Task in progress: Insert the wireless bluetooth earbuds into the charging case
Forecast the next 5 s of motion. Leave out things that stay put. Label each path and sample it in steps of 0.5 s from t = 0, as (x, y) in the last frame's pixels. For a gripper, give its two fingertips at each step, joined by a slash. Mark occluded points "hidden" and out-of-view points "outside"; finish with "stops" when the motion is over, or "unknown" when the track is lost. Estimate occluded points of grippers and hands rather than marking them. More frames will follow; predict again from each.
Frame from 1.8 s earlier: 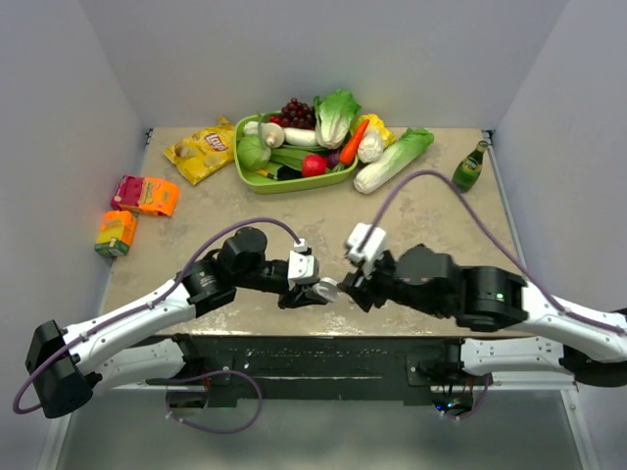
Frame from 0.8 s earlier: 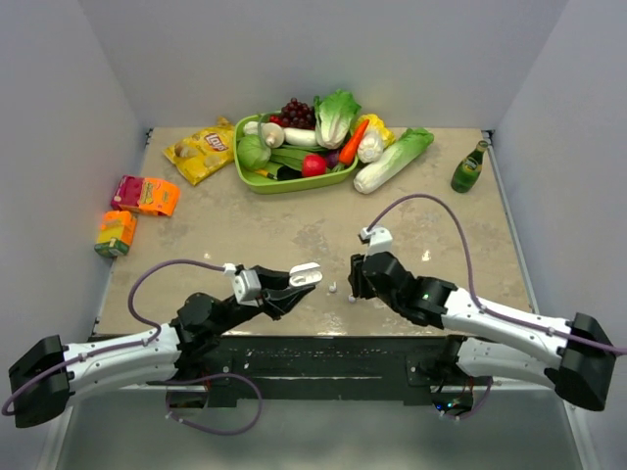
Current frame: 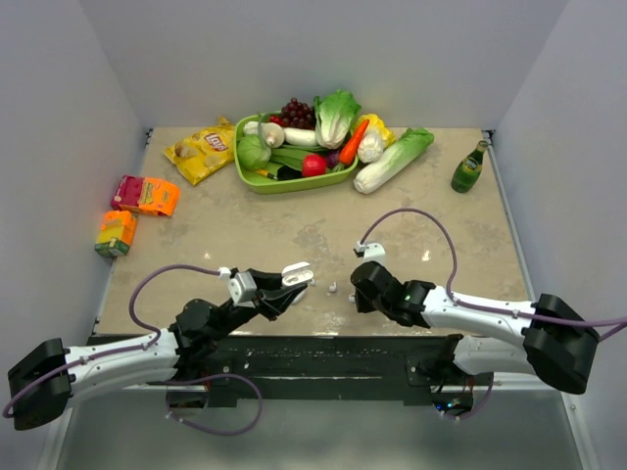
robot's right gripper: (356, 296)/(356, 296) (357, 301)/(357, 301) (349, 302)/(349, 302) (342, 290)/(343, 289) (345, 294)/(360, 289) (348, 290)/(361, 286) (348, 292)/(359, 289) (344, 294)/(357, 290) (344, 293)/(356, 290) (340, 296)/(352, 293) (338, 299)/(344, 297)

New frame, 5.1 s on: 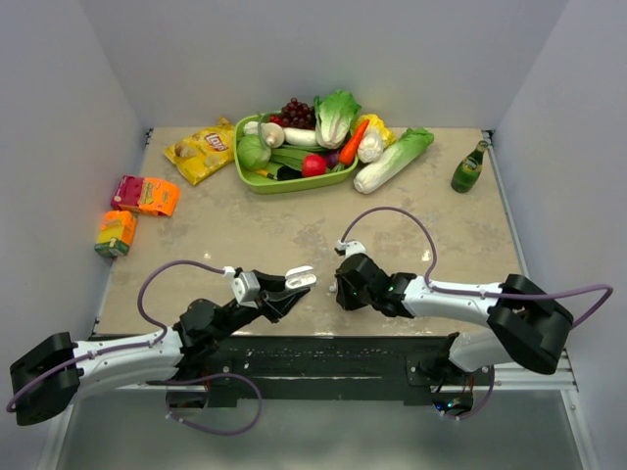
white oval charging case: (301, 278) (298, 275) (306, 272) (326, 283) (331, 287) (331, 286) (331, 285) (331, 283) (329, 281) (326, 281) (326, 272)
white earbud: hidden hidden (351, 282) (348, 286) (340, 290) (337, 290) (337, 289) (338, 288) (336, 285) (333, 284) hidden
robot's left gripper: (304, 278)/(309, 286) (301, 275)/(306, 284) (305, 269)/(309, 278) (333, 285)/(333, 296) (337, 290)/(336, 300) (337, 290)/(336, 301) (337, 285)/(336, 296) (337, 285)/(336, 295) (334, 283)/(334, 294) (332, 281)/(332, 291) (333, 273)/(335, 283)
robot's right gripper: (339, 298)/(341, 298) (348, 278)/(349, 278) (350, 277)/(351, 276) (350, 286)/(350, 285) (340, 288)/(340, 288) (337, 290)/(337, 290) (338, 293)/(341, 281) (355, 252)/(356, 250) (341, 256)/(341, 256) (333, 268)/(333, 267) (346, 262)/(348, 260)

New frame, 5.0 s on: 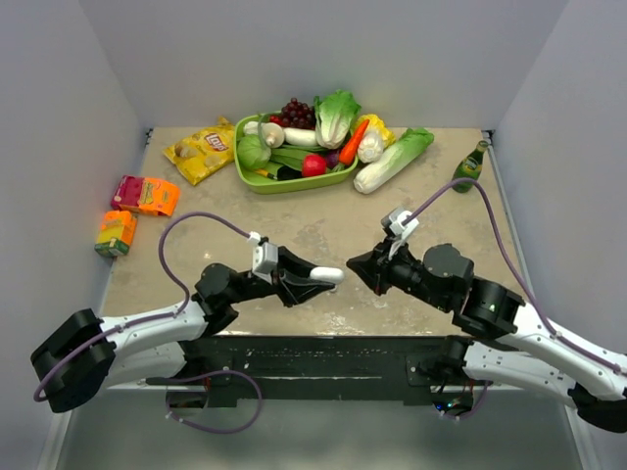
white oval charging case: (327, 275) (311, 215) (300, 227) (292, 231) stops
robot's left gripper: (333, 273)/(334, 283) (314, 205)/(320, 207) (299, 234)/(306, 233) (277, 230)/(302, 226) (246, 248)/(272, 237) (251, 264)/(265, 259) (245, 276)/(260, 270) (244, 278)/(259, 273) (241, 277)/(258, 272) stops
robot's right gripper: (346, 262)/(347, 261) (348, 272)/(362, 267) (346, 280)/(360, 275) (344, 282)/(361, 276) (342, 285)/(358, 279) (320, 309)/(320, 309) (301, 301)/(301, 301) (302, 288)/(302, 288) (300, 292)/(300, 292) (283, 308)/(283, 308) (289, 292)/(289, 292)

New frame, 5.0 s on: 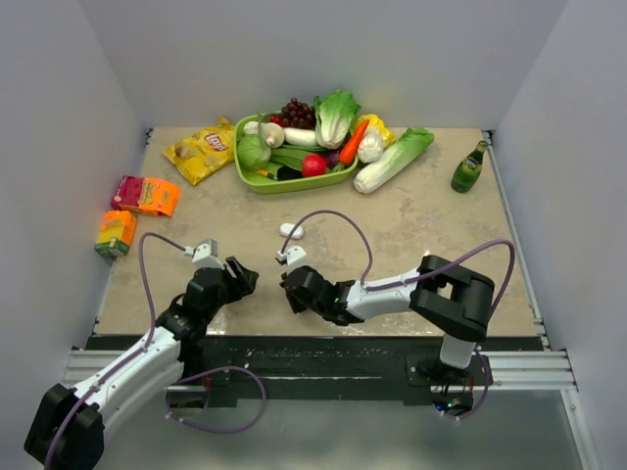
robot's left gripper: (238, 279)/(256, 273) (240, 282)/(258, 276) (240, 283)/(260, 277) (241, 283)/(261, 278) (242, 283)/(261, 278) (245, 282)/(267, 278) (268, 259)/(297, 262) (288, 263)/(288, 263) (302, 284)/(302, 284) (304, 273)/(304, 273) (290, 255)/(313, 259)
robot's right gripper: (288, 293)/(288, 293) (299, 289)/(299, 289) (299, 290)/(299, 290) (287, 291)/(287, 291) (293, 282)/(293, 282) (303, 283)/(306, 281) (315, 265)/(325, 259) (330, 276)/(340, 269) (333, 277)/(343, 270) stops

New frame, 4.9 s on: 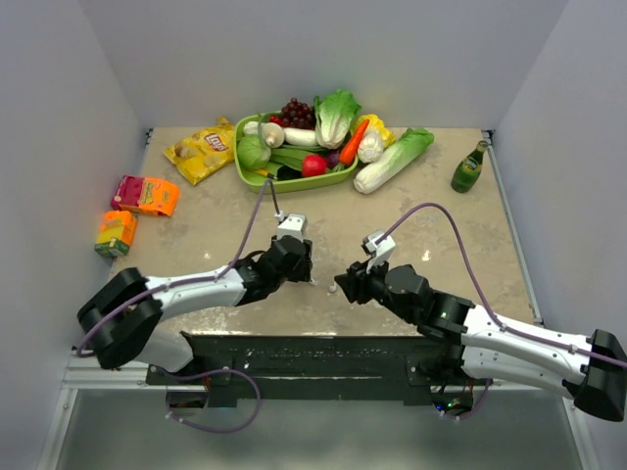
robot's left gripper: (295, 260)/(310, 263) (268, 259)/(300, 255) (269, 261)/(301, 258) (274, 262)/(305, 259) (273, 262)/(299, 260) (272, 260)/(298, 258) (273, 261)/(298, 260) (273, 264)/(297, 263) (272, 264)/(297, 263) (276, 263)/(296, 262) (279, 267)/(298, 268)

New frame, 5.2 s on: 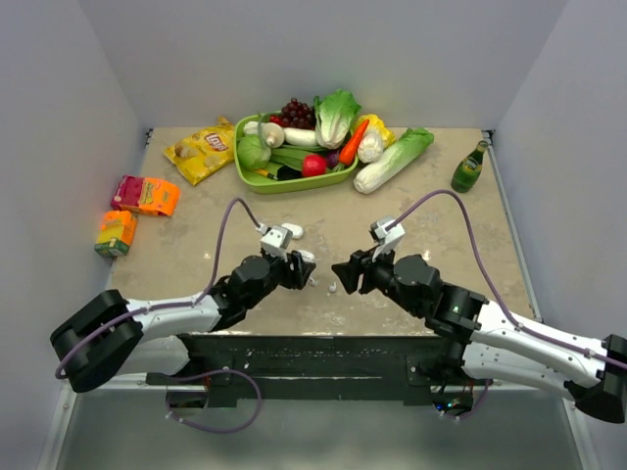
white squarish charging case: (305, 258) (308, 287) (312, 287) (314, 287) (314, 285) (314, 283) (315, 282) stops
robot's left gripper: (297, 256)/(314, 264) (306, 278)/(317, 296) (315, 281)/(324, 303) (312, 276)/(323, 297) (311, 274)/(322, 295) (309, 272)/(321, 293) (308, 271)/(320, 292) (309, 272)/(321, 293) (305, 268)/(318, 289) stops
robot's right gripper: (333, 265)/(350, 256) (324, 272)/(343, 260) (314, 286)/(333, 273) (311, 286)/(329, 273) (313, 283)/(332, 270) (318, 277)/(338, 265) (322, 272)/(339, 261) (318, 270)/(330, 263) (312, 272)/(321, 267) stops

